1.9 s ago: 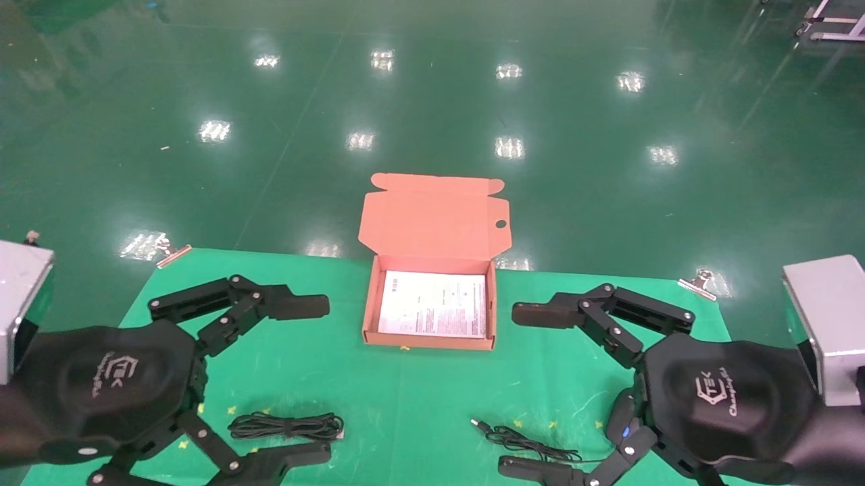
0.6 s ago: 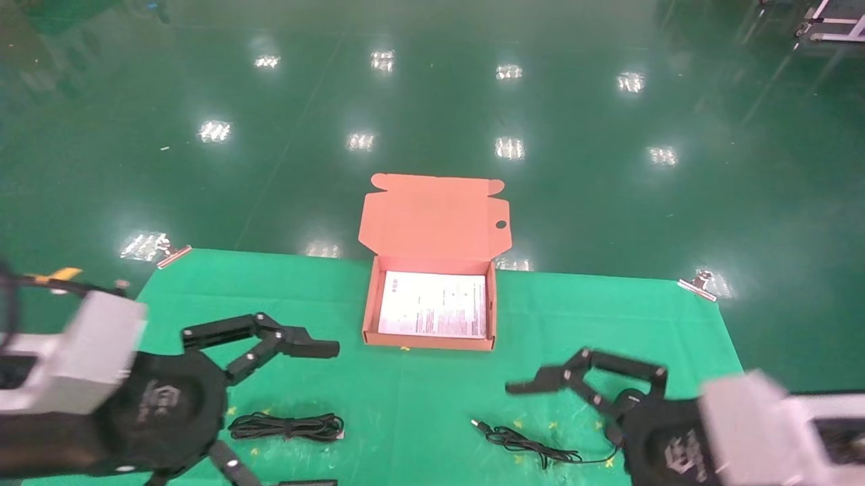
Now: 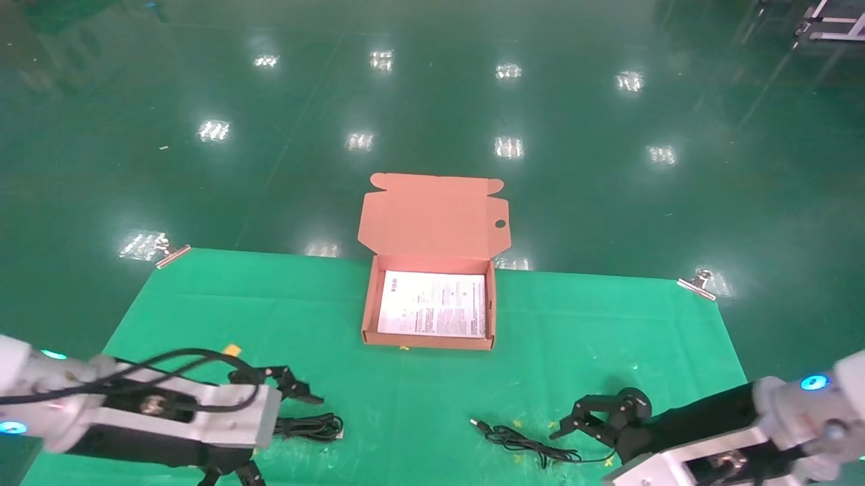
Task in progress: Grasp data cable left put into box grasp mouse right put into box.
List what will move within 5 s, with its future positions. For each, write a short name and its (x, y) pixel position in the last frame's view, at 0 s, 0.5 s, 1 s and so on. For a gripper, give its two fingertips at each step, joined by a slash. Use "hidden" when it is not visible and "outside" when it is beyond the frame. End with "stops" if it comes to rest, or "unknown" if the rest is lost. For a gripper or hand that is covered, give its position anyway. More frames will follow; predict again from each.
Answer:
bundled black data cable: (286, 427) (286, 427) (286, 427) (286, 427) (286, 427) (286, 427) (286, 427) (288, 427) (286, 415) (294, 335) (305, 240)
black wired mouse: (627, 416) (627, 416) (627, 416) hidden hidden hidden hidden hidden (626, 417) (567, 338) (493, 240)
robot's left gripper: outside/(314, 416) (255, 479)/(275, 415) (266, 461)/(273, 404) (281, 461)/(280, 409) (281, 461)/(280, 409) (282, 457)/(281, 411) (284, 450)/(283, 420) (285, 441)/(285, 430) (285, 420)/(286, 413) (309, 304)/(309, 297) (318, 189)/(318, 182)
robot's right gripper: outside/(557, 458) outside/(571, 450) outside/(566, 436) (568, 484)/(550, 426) (565, 482)/(546, 427) (564, 480)/(546, 429) (558, 472)/(546, 438) (553, 461)/(548, 449) (560, 418)/(559, 415) (549, 223)/(549, 220) (448, 80)/(448, 76)

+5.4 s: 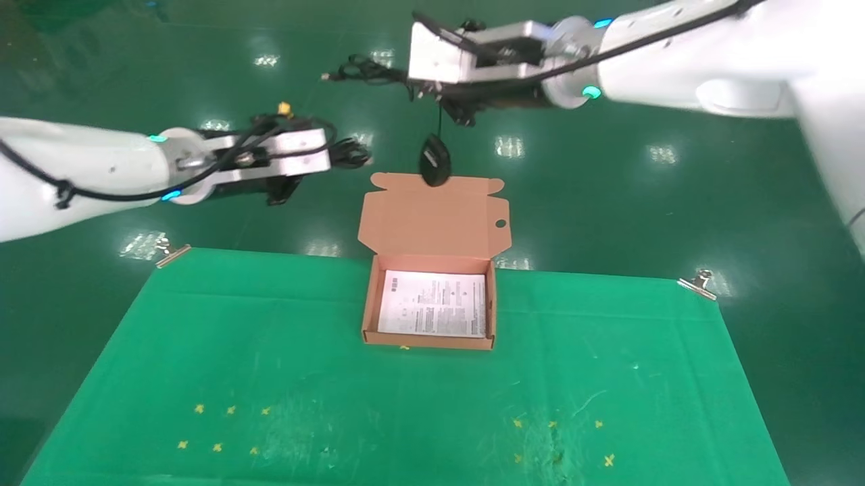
bundled black data cable: (314, 163) (281, 178) (248, 192) (234, 208) (294, 226) (354, 245) (403, 260) (421, 272) (419, 283) stops
black wired mouse: (434, 161) (429, 217) (423, 273) (420, 318) (426, 320) (432, 321) stops
robot's left gripper: (296, 170)/(294, 162) (228, 200)/(227, 193) (205, 211)/(204, 204) (205, 212)/(203, 205) (234, 219)/(233, 212) (344, 242)/(343, 236) (397, 261)/(397, 255) (417, 264)/(416, 258) (398, 240)/(396, 225) (360, 199)/(347, 167) (372, 261)/(349, 221)
robot's right gripper: (417, 81)/(417, 77) (409, 154)/(409, 151) (395, 230)/(395, 228) (431, 257)/(432, 255) (441, 261)/(444, 254) (518, 232)/(529, 210) (571, 238)/(591, 195) (576, 245)/(599, 195) (575, 227)/(599, 175) (571, 194)/(593, 137) (535, 259)/(558, 206)

